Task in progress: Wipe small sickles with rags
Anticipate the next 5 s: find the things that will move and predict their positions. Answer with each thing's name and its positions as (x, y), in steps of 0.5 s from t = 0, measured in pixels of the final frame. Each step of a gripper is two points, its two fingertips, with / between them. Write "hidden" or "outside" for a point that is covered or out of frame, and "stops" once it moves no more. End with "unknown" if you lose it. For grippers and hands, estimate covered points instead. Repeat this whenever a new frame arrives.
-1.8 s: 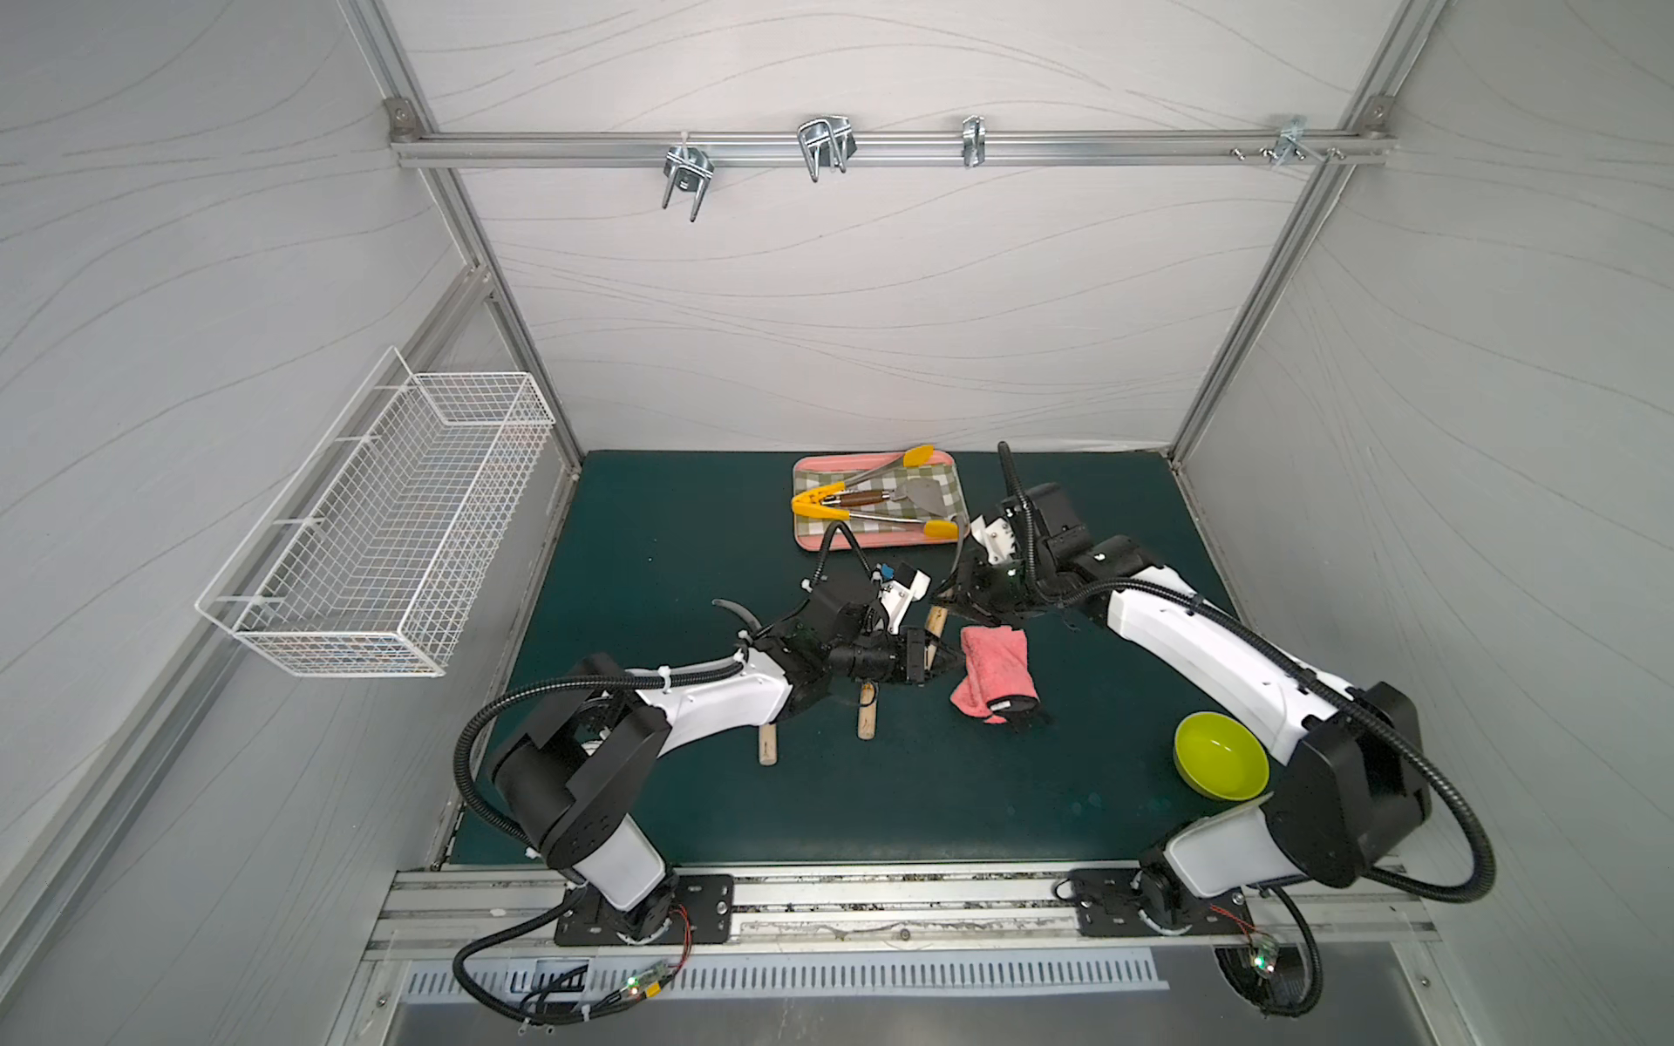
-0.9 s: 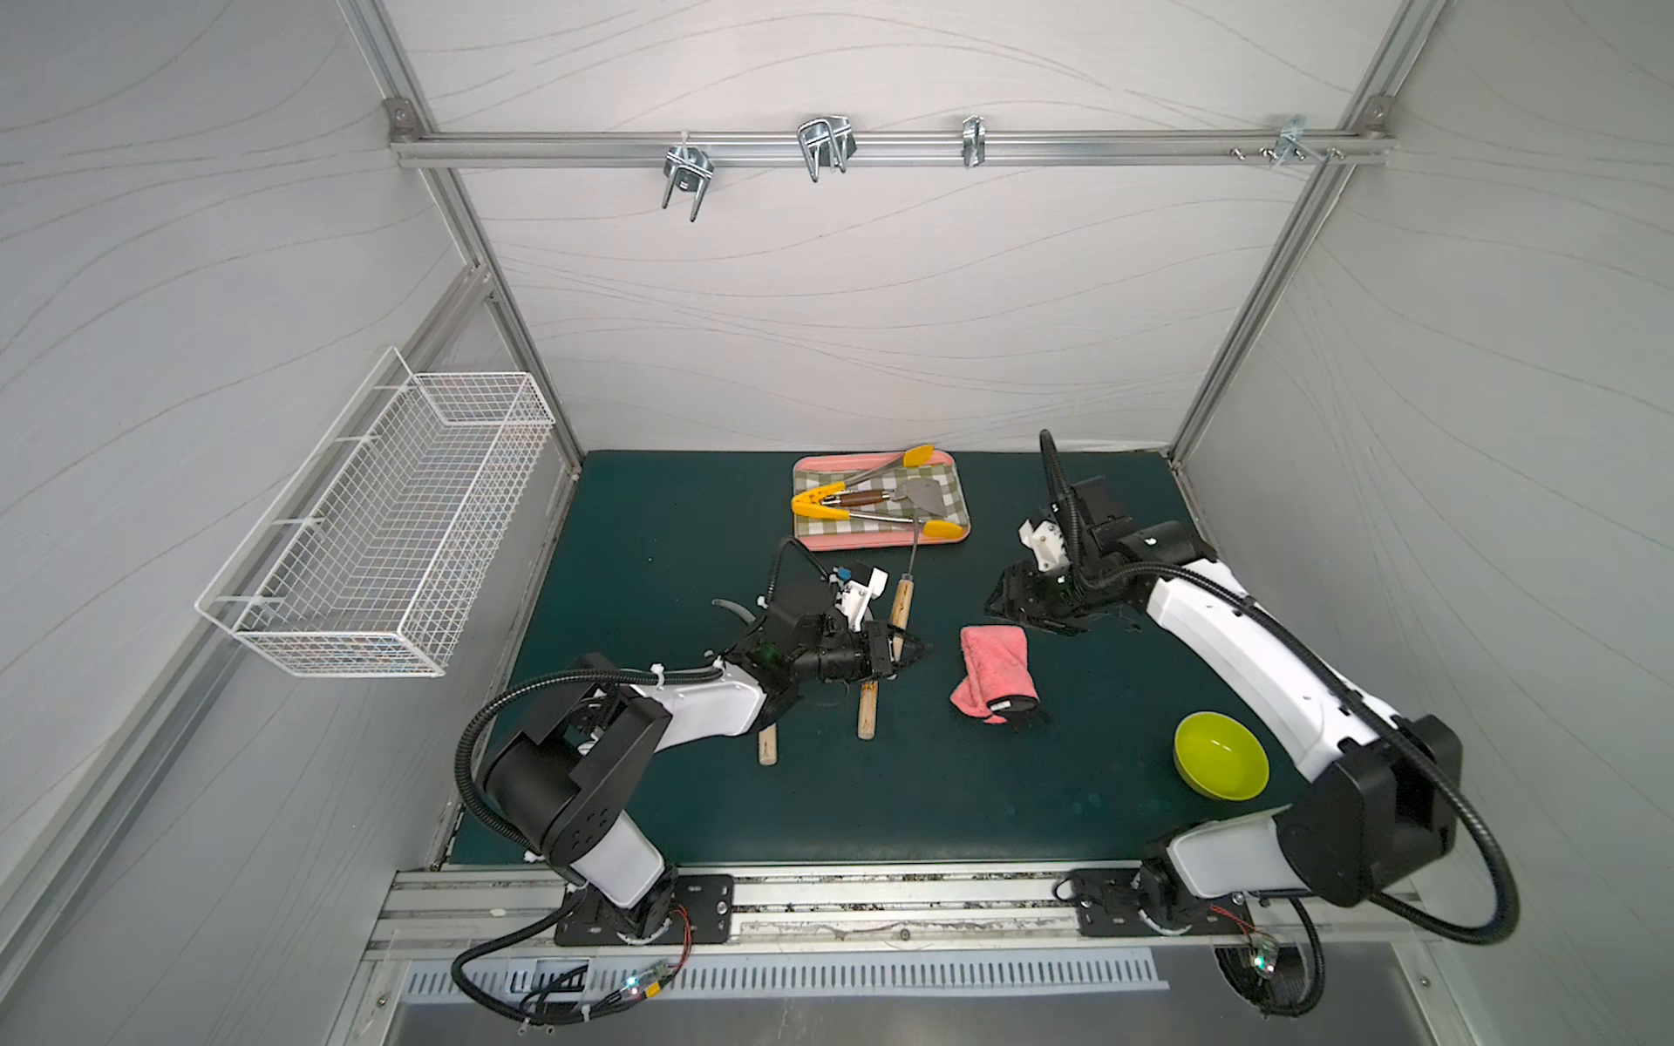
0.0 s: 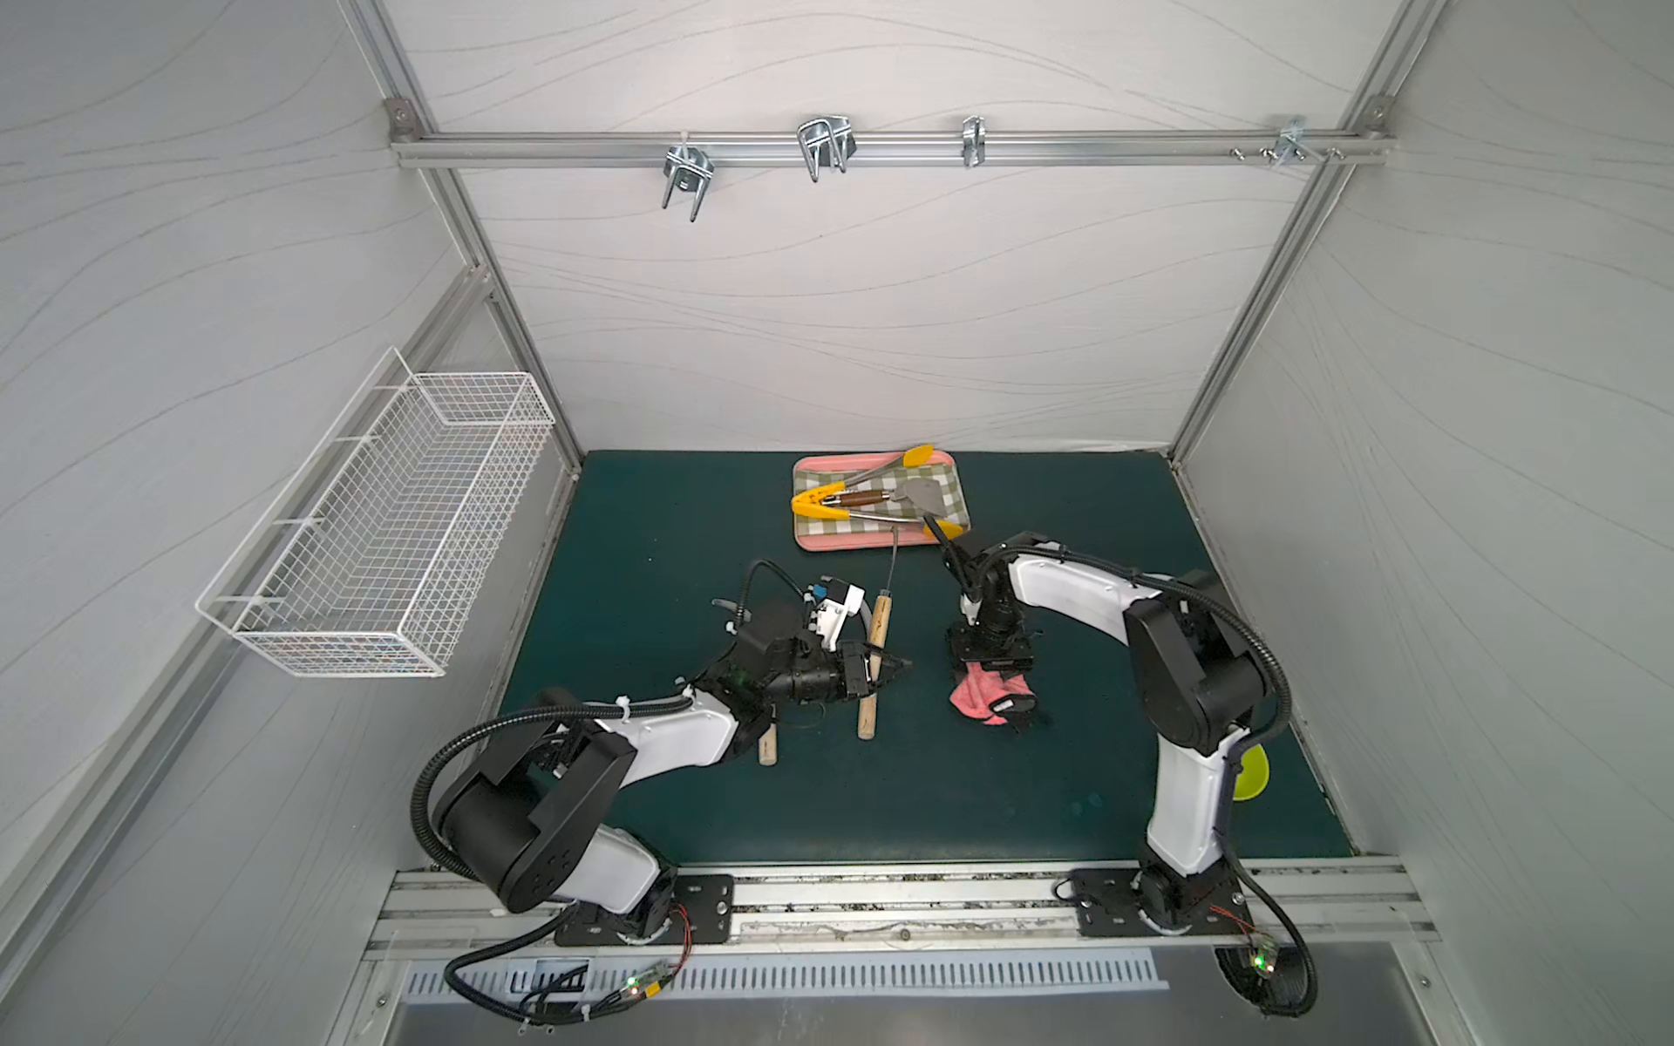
pink rag: (991, 685) (995, 668) (995, 607) (984, 563) (968, 552) (970, 575) (1015, 557) (978, 520) (957, 526) (965, 525) (972, 524)
small sickle with wooden handle: (887, 599) (885, 595) (920, 605) (945, 613) (947, 615) (944, 596) stops
left gripper: (910, 662)/(910, 672) (908, 658)/(908, 668) (944, 667)/(944, 676) (972, 678)/(972, 685) (978, 683)/(978, 690) (976, 662)/(976, 669) (976, 662)/(976, 669) (973, 667)/(973, 675) (976, 662)/(976, 669) (979, 669)/(979, 677) (983, 677)/(983, 684)
right gripper: (973, 669)/(1002, 672) (988, 651)/(1002, 655) (996, 593)/(1000, 600) (986, 553)/(988, 561) (968, 541)/(970, 549) (955, 570)/(957, 578) (1012, 547)/(1015, 554) (976, 507)/(978, 515) stops

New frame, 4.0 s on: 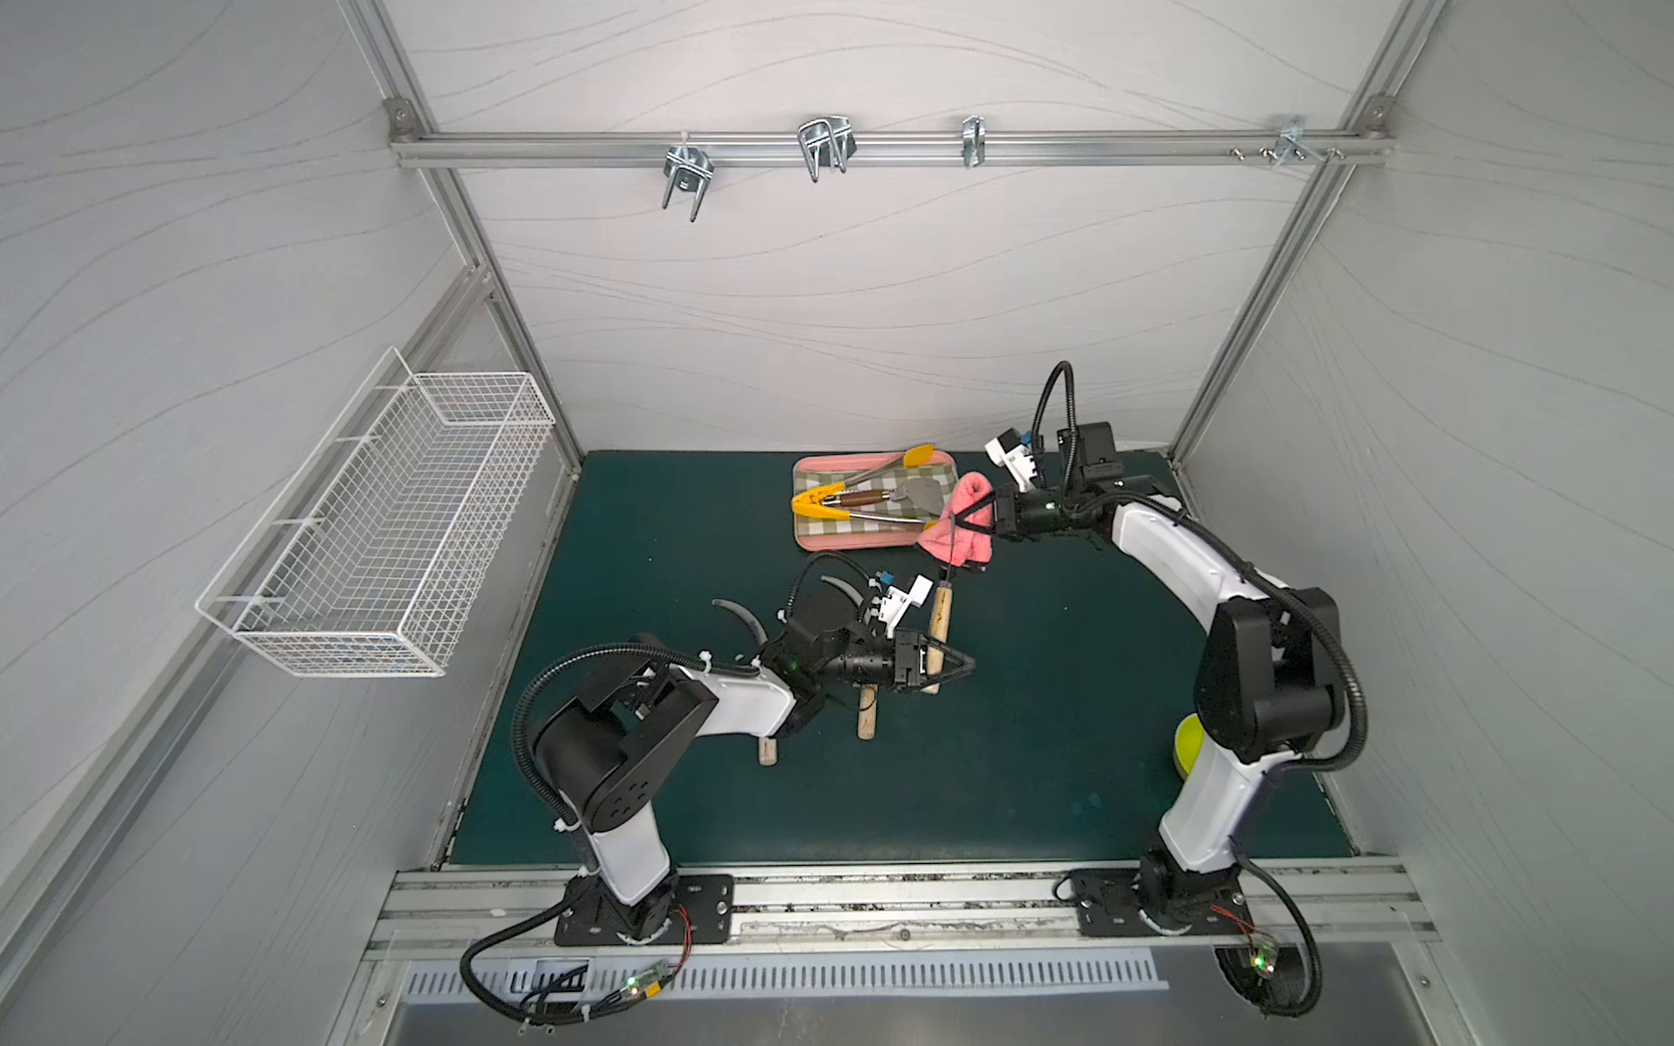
left gripper: (976, 662)/(976, 669) (979, 669)/(979, 677) (983, 677)/(983, 684) (987, 683)/(987, 691) stops

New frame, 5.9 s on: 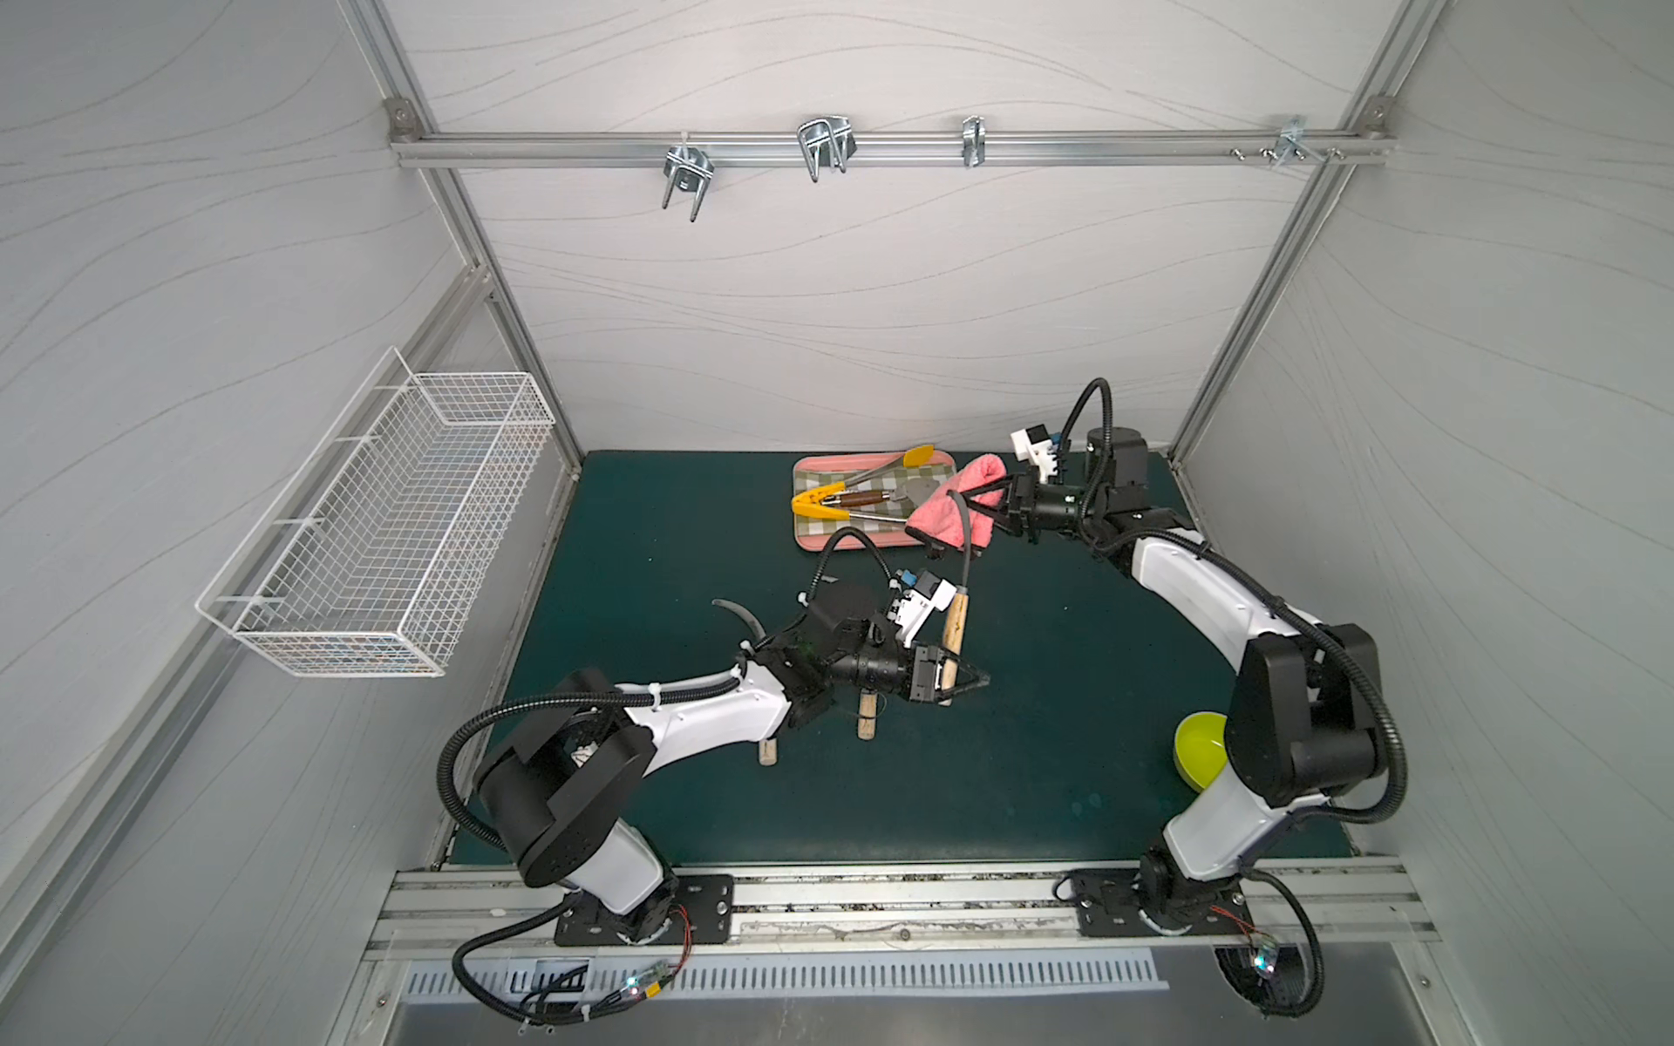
pink rag: (957, 505) (968, 511) (982, 525) (998, 549) (994, 576) (963, 599) (957, 575) (940, 530) (1003, 522) (995, 594) (980, 611)
small sickle with wooden handle: (957, 596) (961, 588) (965, 576) (960, 573) (946, 588) (936, 615) (934, 630) (964, 643) (970, 633) (960, 626) (949, 637)
left gripper: (991, 677)/(991, 685) (996, 673)/(996, 681) (999, 661)/(999, 668) (993, 649)/(993, 657) (976, 656)/(975, 665) (957, 683)/(955, 693) (939, 724)/(934, 732) (948, 753)/(940, 761) (943, 742)/(935, 752) (927, 721)/(917, 731) (914, 726)/(904, 736)
right gripper: (960, 489)/(963, 497) (969, 498)/(972, 506) (978, 516)/(980, 524) (989, 541)/(992, 549) (986, 569)/(989, 576) (947, 591)/(952, 599) (944, 567)/(949, 575) (929, 522)/(934, 530) (993, 515)/(996, 522) (980, 588)/(985, 596) (965, 604)/(970, 612)

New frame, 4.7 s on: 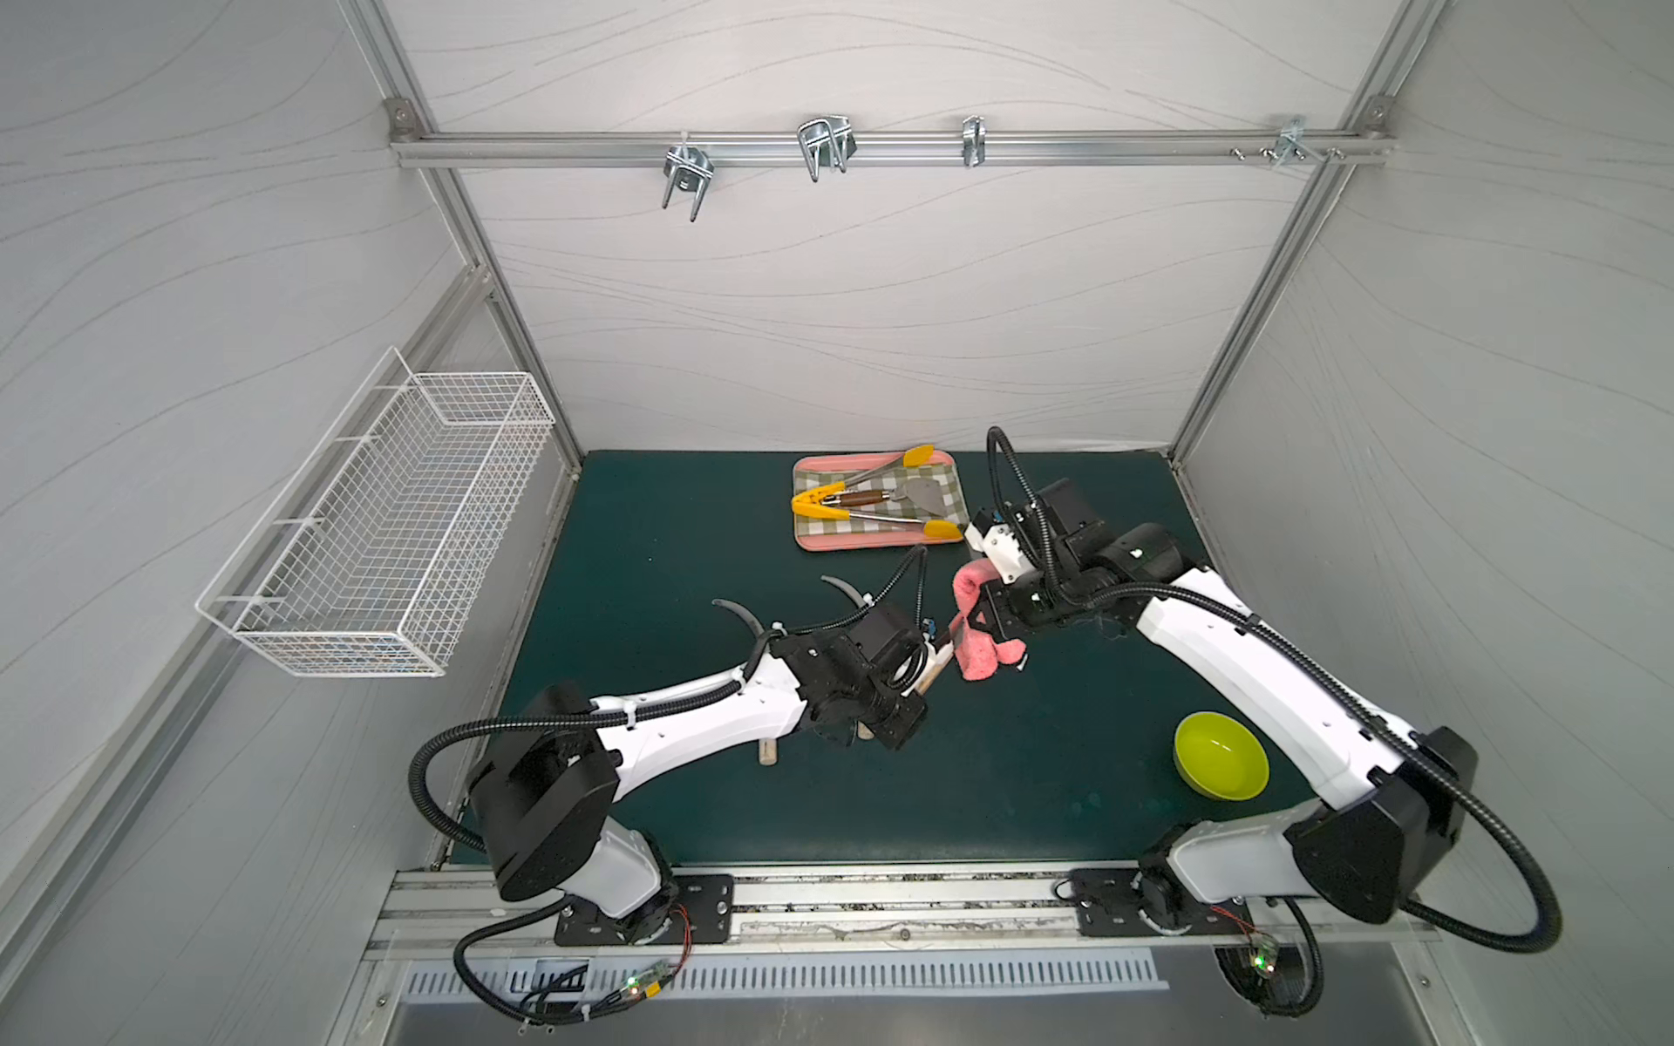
pink rag: (983, 620) (977, 605) (978, 566) (1041, 576) (1071, 619) (1075, 641) (1069, 642) (1065, 641) (1061, 642) (1054, 646) (1028, 655)
small sickle with wooden handle: (955, 628) (946, 643) (961, 650) (984, 634) (1038, 559) (1038, 525) (1026, 532) (1017, 555) (1002, 581) stops
left gripper: (921, 717)/(910, 727) (910, 732)/(899, 742) (910, 743)/(899, 754) (944, 720)/(933, 731) (1008, 634)/(997, 644) (1017, 587)/(1007, 596) (1008, 591)/(997, 599) (1007, 602)/(991, 604) (999, 610)/(975, 606) (973, 612)/(947, 617) (901, 708)/(871, 706)
right gripper: (968, 615)/(973, 622) (963, 597)/(969, 605) (971, 556)/(976, 564) (1038, 565)/(1043, 573) (1070, 608)/(1073, 618) (1075, 629)/(1077, 640) (1069, 629)/(1072, 639) (1065, 626)/(1068, 637) (1061, 626)/(1063, 636) (1054, 630)/(1057, 641) (1026, 641)/(1028, 652)

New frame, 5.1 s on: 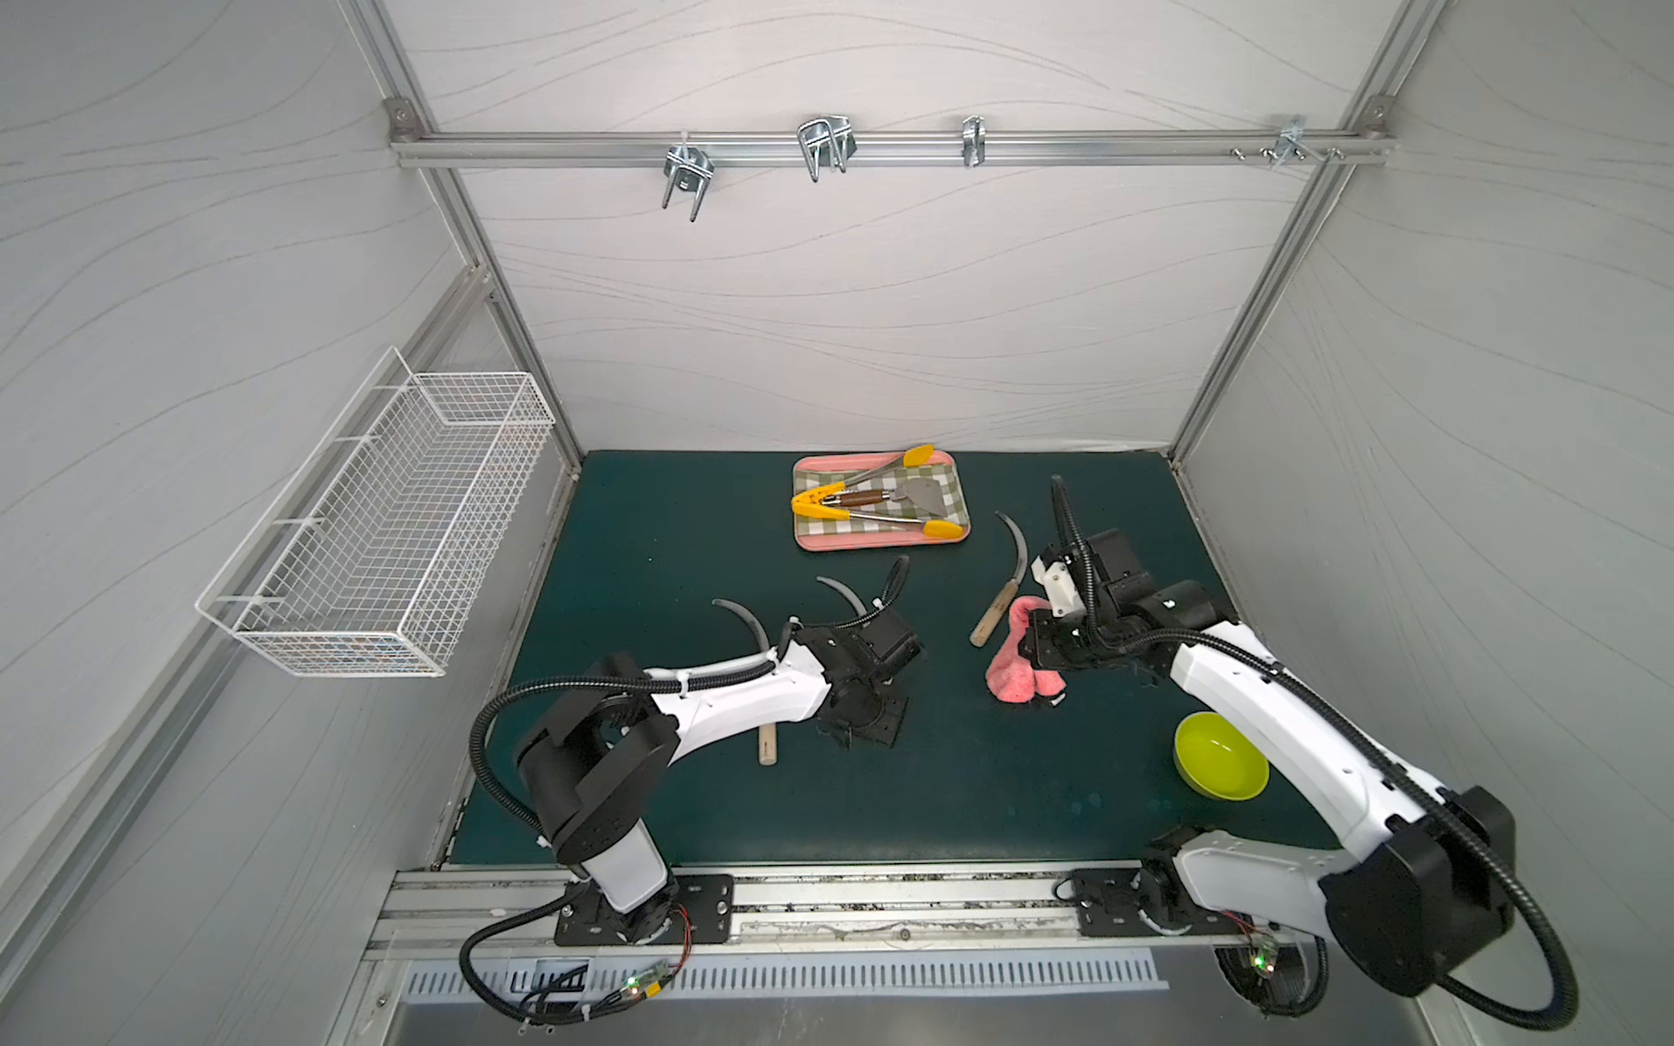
pink rag: (1023, 656) (1024, 658) (1032, 657) (1049, 654) (1066, 650) (1071, 651) (1068, 656) (1065, 661) (1056, 668) (1048, 675) (1033, 691)
small sickle with wooden handle: (863, 656) (879, 653) (904, 663) (940, 692) (977, 721) (999, 727) (1011, 719) stops
left gripper: (887, 727)/(855, 724) (883, 725)/(864, 723) (889, 737)/(876, 736) (908, 770)/(896, 773) (926, 803)/(916, 809) (940, 804)/(930, 809) (950, 784)/(940, 783) (960, 765)/(950, 758) stops
right gripper: (1020, 643)/(1023, 654) (1020, 645)/(1023, 655) (1027, 644)/(1030, 655) (1045, 641)/(1049, 651) (1063, 637)/(1068, 647) (1068, 638)/(1073, 649) (1064, 643)/(1069, 653) (1060, 648)/(1065, 658) (1048, 655)/(1053, 665) (1039, 662)/(1045, 669) (1019, 676)/(1027, 681)

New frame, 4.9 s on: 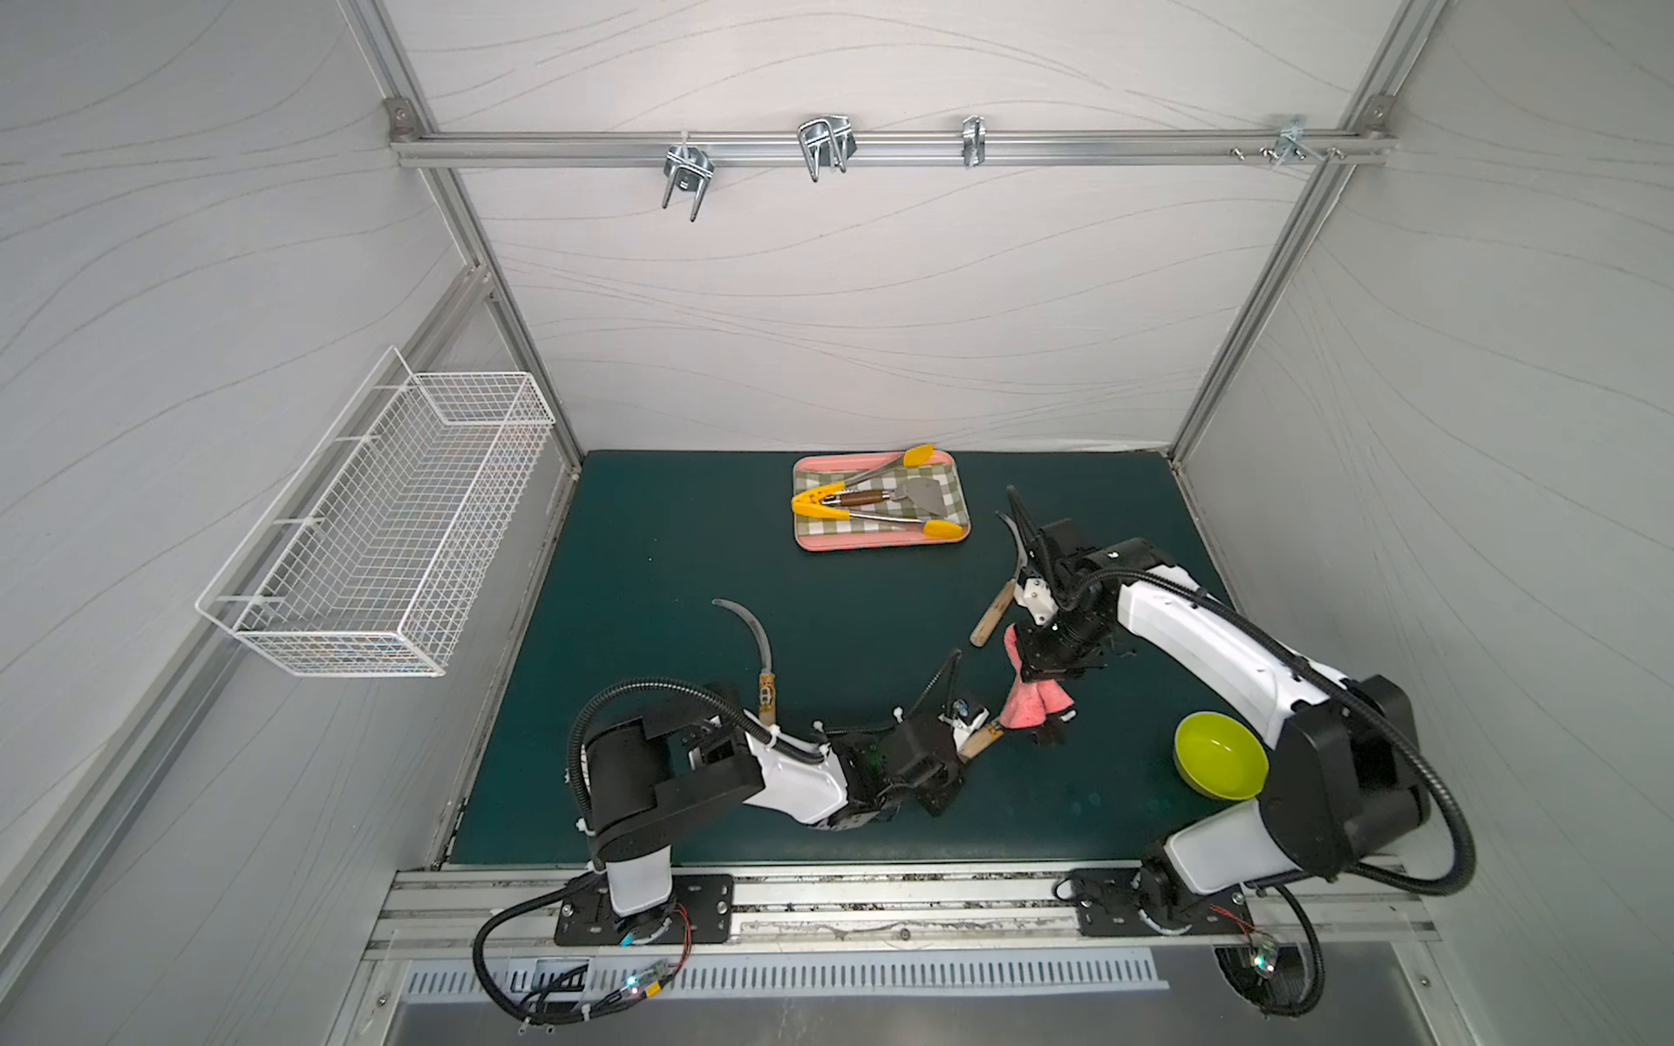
pink rag: (1036, 688) (1019, 705) (1003, 723) (1009, 717) (1024, 720) (1007, 758) (995, 763) (1001, 735) (1019, 713) (1038, 702) (1015, 698)
small sickle with wooden handle: (1012, 714) (1004, 718) (995, 723) (994, 721) (998, 718) (990, 712) (981, 704) (991, 690) (998, 682) stops
right gripper: (1023, 672)/(1031, 677) (1006, 691)/(1014, 696) (990, 709)/(998, 714) (999, 702)/(1007, 708) (1014, 706)/(1022, 711) (996, 742)/(1004, 747) (984, 748)/(992, 753) (992, 721)/(1000, 728) (1012, 699)/(1020, 706) (1032, 687)/(1039, 692) (1004, 683)/(1012, 688)

